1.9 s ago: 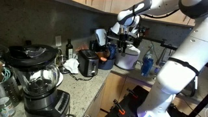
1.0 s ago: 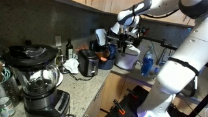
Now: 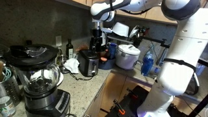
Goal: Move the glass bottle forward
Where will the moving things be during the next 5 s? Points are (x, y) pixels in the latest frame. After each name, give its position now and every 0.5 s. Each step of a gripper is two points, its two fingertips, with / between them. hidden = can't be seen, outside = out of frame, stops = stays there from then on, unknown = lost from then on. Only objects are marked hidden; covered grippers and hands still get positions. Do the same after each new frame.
gripper: (100, 49)/(95, 50) (88, 46)/(82, 47) (79, 44)/(73, 45) (75, 41)/(68, 42) (73, 41)/(67, 42) (71, 42)/(68, 42) (71, 42)/(68, 42) (71, 42)/(68, 42) (72, 43)/(70, 43) (73, 41)/(70, 42) (74, 38)/(71, 38)

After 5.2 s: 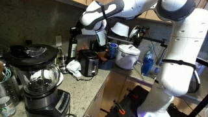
dark glass bottle: (72, 48) (72, 46) (73, 49) (76, 53) (78, 60) (78, 67) (76, 72) (76, 71) (77, 71) (77, 73) (78, 75)
gripper: (74, 36)/(72, 36) (74, 33)/(71, 33) (73, 35)/(70, 35) (76, 39)/(73, 39) (77, 46)/(74, 46) (76, 52)/(73, 53) (73, 57)/(70, 58) (74, 55)/(71, 56) (76, 56)/(73, 57) (75, 58)/(73, 59) (76, 52)/(69, 56)

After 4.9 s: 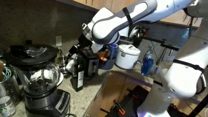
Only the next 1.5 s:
gripper: (76, 53)/(70, 56) (78, 52)/(71, 56) (86, 45)/(79, 46) (92, 45)/(85, 45)

